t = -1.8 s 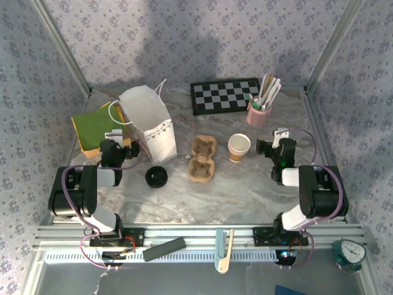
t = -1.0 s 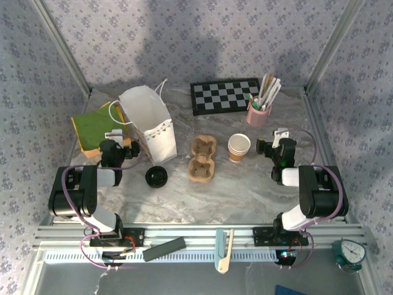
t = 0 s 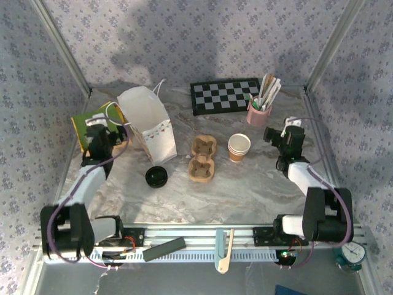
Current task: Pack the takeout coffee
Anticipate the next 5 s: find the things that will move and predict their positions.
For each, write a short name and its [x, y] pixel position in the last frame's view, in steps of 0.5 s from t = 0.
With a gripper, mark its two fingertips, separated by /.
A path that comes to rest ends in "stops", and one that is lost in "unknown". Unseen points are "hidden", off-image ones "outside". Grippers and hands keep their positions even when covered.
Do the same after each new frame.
robot's left gripper: [97, 132]/[119, 126] [89, 143]/[109, 128] [151, 130]/[177, 126] [170, 140]/[195, 138] [171, 140]/[196, 139] [174, 141]/[198, 140] [194, 139]/[210, 135] [206, 140]/[219, 136] [224, 136]/[224, 135] [226, 139]/[226, 139] [227, 142]/[228, 142]
robot's right gripper: [271, 129]/[293, 134] [272, 110]/[292, 122] [251, 130]/[260, 133] [249, 142]/[254, 143] [250, 144]/[250, 144] [252, 139]/[252, 139] [251, 141]/[251, 141] stops

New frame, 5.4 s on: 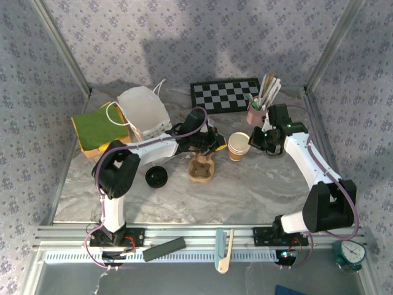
robot's left gripper: [226, 145]/[226, 145] [226, 142]/[226, 142] [228, 142]/[228, 142] [227, 142]/[228, 142] [227, 145]/[227, 144] [225, 147]/[228, 144] [225, 147]/[229, 144] [227, 146]/[230, 143] [228, 146]/[232, 143] [229, 147]/[234, 142] [229, 147]/[237, 141]

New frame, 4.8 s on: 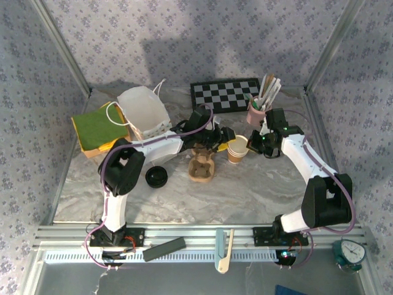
stack of brown paper cups: [237, 149] [238, 150] [240, 151] stops
robot's left gripper: [229, 146]/[236, 140] [229, 148]/[237, 142] [230, 150]/[237, 144] [230, 150]/[235, 147] [230, 150]/[232, 150] [230, 152]/[230, 152] [231, 153]/[231, 153] [231, 153]/[231, 153] [232, 151]/[232, 151] stops
robot's right gripper: [248, 147]/[248, 147] [249, 148]/[249, 148] [250, 147]/[250, 147] [250, 148]/[250, 148] [250, 149]/[250, 149] [252, 144]/[258, 148] [254, 151]/[258, 155] [253, 151]/[256, 154] stops

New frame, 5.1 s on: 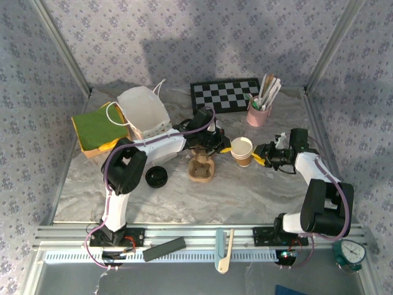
robot's right gripper: [252, 153]/[254, 157] [253, 153]/[256, 158] [252, 150]/[254, 155] [254, 152]/[254, 152] [253, 149]/[253, 149] [251, 150]/[251, 150] [250, 148]/[250, 149] [249, 148]/[250, 151] [256, 150]/[256, 150] stops

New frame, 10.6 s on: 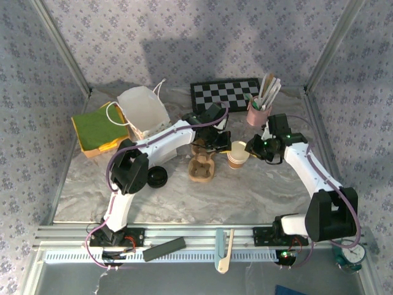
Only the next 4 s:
robot's left gripper: [229, 151]/[229, 151] [229, 151]/[229, 151] [227, 151]/[227, 151] [228, 149]/[228, 148] [229, 148]/[229, 148] [230, 148]/[230, 148] [229, 149]/[236, 147] [229, 151]/[238, 149] [229, 153]/[238, 151]

